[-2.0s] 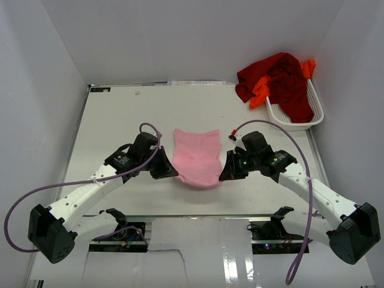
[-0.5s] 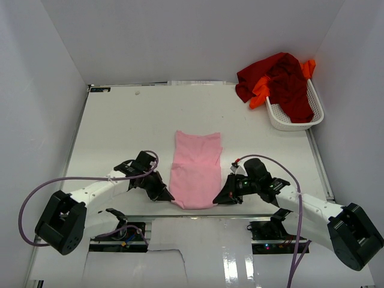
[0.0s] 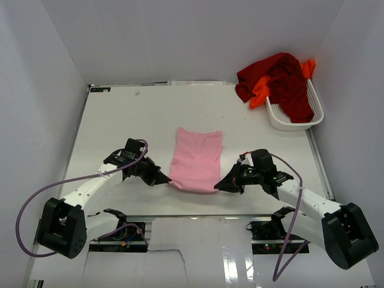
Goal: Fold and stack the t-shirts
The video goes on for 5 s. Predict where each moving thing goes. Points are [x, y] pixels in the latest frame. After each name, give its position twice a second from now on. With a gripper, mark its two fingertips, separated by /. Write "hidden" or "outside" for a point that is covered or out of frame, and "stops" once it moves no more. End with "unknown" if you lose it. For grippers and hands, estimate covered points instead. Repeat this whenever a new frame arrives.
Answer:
pink t-shirt: [197, 161] [197, 153] [198, 142] [201, 135] [197, 143] [191, 154] [187, 159] [186, 159] [186, 151] [186, 141] [183, 128]
robot's left gripper: [171, 181]/[171, 181] [172, 158]/[172, 158] [173, 136]/[173, 136] [175, 124]/[175, 124] [169, 153]/[169, 153] [164, 172]/[164, 172] [163, 182]/[163, 182] [166, 182]/[166, 182] [168, 167]/[168, 167] [165, 138]/[165, 138] [169, 120]/[169, 120]
robot's right gripper: [214, 187]/[214, 187] [212, 163]/[212, 163] [214, 149]/[214, 149] [215, 142]/[215, 142] [207, 166]/[207, 166] [208, 179]/[208, 179] [210, 176]/[210, 176] [208, 171]/[208, 171] [207, 158]/[207, 158] [203, 130]/[203, 130] [195, 116]/[195, 116]

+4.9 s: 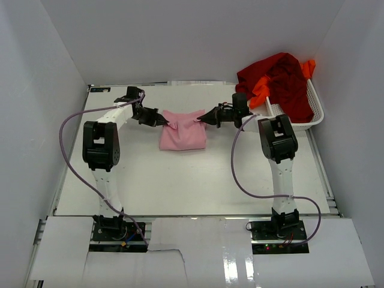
pink t-shirt: [184, 131] [181, 122] [181, 116] stops
robot's left gripper: [169, 123]/[169, 123] [167, 116]/[167, 116] [163, 107]/[163, 107] [159, 116]/[163, 104] [152, 95]/[160, 87] [148, 97]/[154, 97] [154, 97]/[158, 101] [158, 104]/[161, 107] [162, 108]/[165, 111] [161, 106]/[164, 109] [165, 107]/[165, 107]
robot's right gripper: [197, 119]/[197, 119] [197, 113]/[197, 113] [200, 110]/[200, 110] [199, 111]/[203, 114] [199, 111]/[205, 112] [204, 107]/[212, 103] [204, 106]/[209, 100] [201, 113]/[204, 109] [197, 109]/[199, 107] [195, 111]/[196, 110] [194, 110]/[194, 110]

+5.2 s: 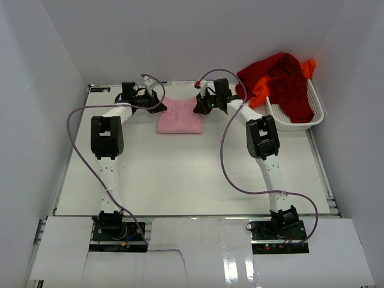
pink t-shirt: [179, 116] [183, 124] [190, 149] [198, 171] [197, 170] [196, 168] [196, 166] [196, 162] [194, 150] [195, 142] [197, 134]
robot's left gripper: [167, 108]/[167, 108] [172, 120]/[172, 120] [180, 145]/[180, 145] [179, 165]/[179, 165] [179, 159]/[179, 159] [178, 153]/[178, 153] [179, 153]/[179, 153] [182, 145]/[182, 145] [177, 136]/[177, 136] [183, 115]/[183, 115] [183, 116]/[183, 116]
robot's right gripper: [194, 111]/[194, 111] [197, 119]/[197, 119] [206, 147]/[206, 147] [214, 166]/[214, 166] [215, 162]/[215, 162] [216, 160]/[216, 160] [215, 157]/[215, 157] [215, 152]/[215, 152] [213, 141]/[213, 141] [213, 128]/[213, 128] [218, 129]/[218, 129]

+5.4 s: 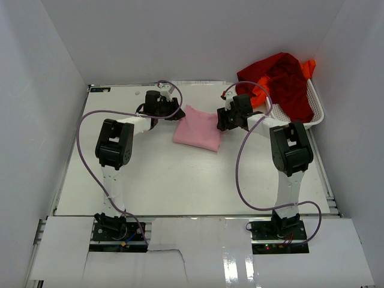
robot's left gripper: [179, 114]/[185, 114] [174, 108]/[180, 108] [194, 113]/[196, 113] [194, 126]/[195, 126] [193, 127]/[195, 127] [195, 126]/[196, 126] [195, 125]/[197, 125] [195, 125]/[197, 125] [194, 125]/[196, 125] [187, 129]/[189, 129] [196, 134]/[197, 134]
robot's right gripper: [218, 127]/[226, 124] [217, 121]/[221, 120] [198, 125]/[198, 125] [194, 129]/[194, 129] [200, 132]/[200, 132] [224, 134]/[224, 134] [206, 132]/[206, 132] [202, 143]/[202, 143] [217, 149]/[217, 149] [212, 129]/[212, 129] [205, 134]/[205, 134]

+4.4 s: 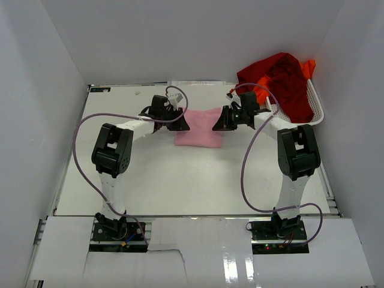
pink t-shirt: [200, 128] [199, 128] [198, 130] [192, 131] [185, 134] [187, 139] [187, 141] [187, 141] [187, 140] [181, 133] [157, 117]
robot's left gripper: [187, 129]/[190, 129] [195, 134]/[197, 134] [196, 139]/[198, 139] [182, 142]/[184, 142] [168, 144]/[171, 143] [181, 150]/[183, 150] [167, 127]/[179, 126] [160, 142]/[172, 142] [164, 139]/[172, 139] [170, 132]/[172, 132] [142, 112]/[144, 112]
robot's right gripper: [213, 129]/[213, 129] [205, 133]/[205, 133] [204, 136]/[204, 136] [204, 137]/[204, 137] [205, 137]/[205, 137] [203, 131]/[208, 133] [206, 126]/[211, 127] [208, 129]/[214, 130] [210, 129]/[216, 130] stops

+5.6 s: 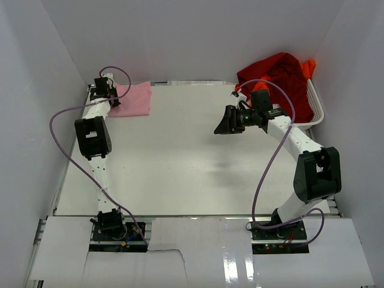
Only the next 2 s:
pink t-shirt: [130, 100] [118, 99] [108, 98] stops
robot's left gripper: [114, 103]/[115, 103] [92, 102]/[93, 102] [83, 102]/[97, 100] [74, 77]/[93, 74] [96, 131]/[114, 125]
robot's right gripper: [214, 132]/[220, 133] [214, 140]/[220, 141] [213, 149]/[219, 150] [213, 152]/[219, 152] [218, 158]/[224, 157]

